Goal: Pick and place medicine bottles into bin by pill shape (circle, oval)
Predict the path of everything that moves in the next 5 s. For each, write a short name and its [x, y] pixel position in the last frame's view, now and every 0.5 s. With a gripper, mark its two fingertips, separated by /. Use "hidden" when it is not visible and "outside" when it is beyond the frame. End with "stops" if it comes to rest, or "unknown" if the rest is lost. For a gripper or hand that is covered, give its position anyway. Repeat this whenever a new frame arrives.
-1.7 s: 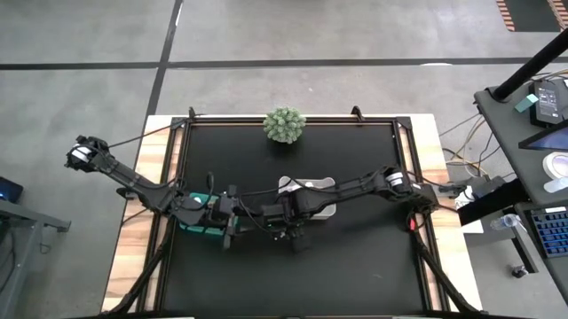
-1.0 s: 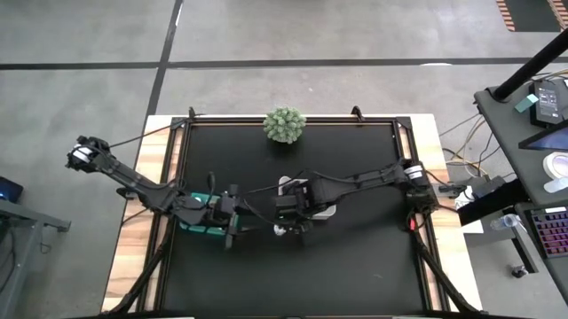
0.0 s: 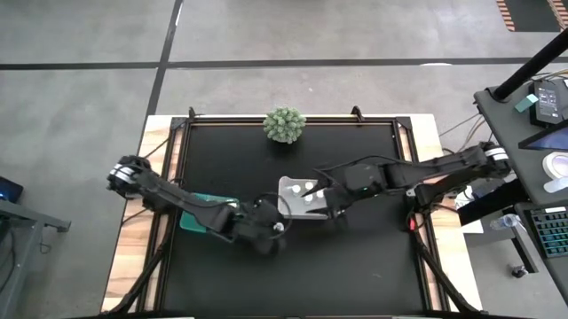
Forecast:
left gripper: [279, 238]/[284, 225] [278, 237]/[283, 225] [277, 235]/[282, 225] [277, 234]/[282, 225] [276, 233]/[280, 224] [255, 231]/[259, 223] [217, 227]/[222, 219] [202, 221]/[207, 213] [199, 220]/[205, 211] [207, 215]/[214, 203] [231, 199]/[235, 186]
right gripper: [301, 196]/[306, 213] [309, 187]/[311, 204] [316, 178]/[316, 195] [318, 176]/[317, 193] [318, 176]/[317, 193] [318, 176]/[317, 193] [318, 176]/[317, 193] [318, 176]/[317, 193] [318, 176]/[317, 193] [318, 173]/[318, 190] [320, 164]/[320, 182]

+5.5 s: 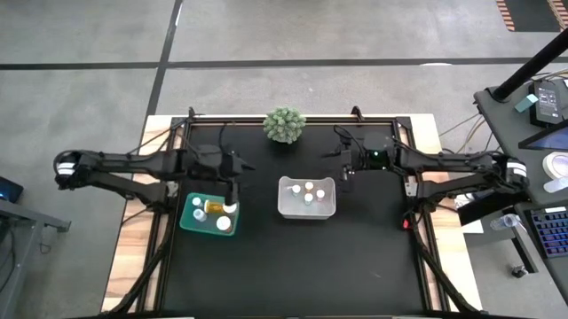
left gripper: [254, 184]/[257, 169] [243, 172]/[244, 164] [229, 165]/[229, 161] [216, 168]/[216, 164] [221, 177]/[221, 174] [224, 181]/[224, 178] stops
right gripper: [321, 156]/[323, 175] [340, 159]/[343, 176] [362, 162]/[364, 179] [382, 167]/[381, 184] [374, 171]/[373, 187] [368, 174]/[367, 189] [363, 177]/[363, 190] stops

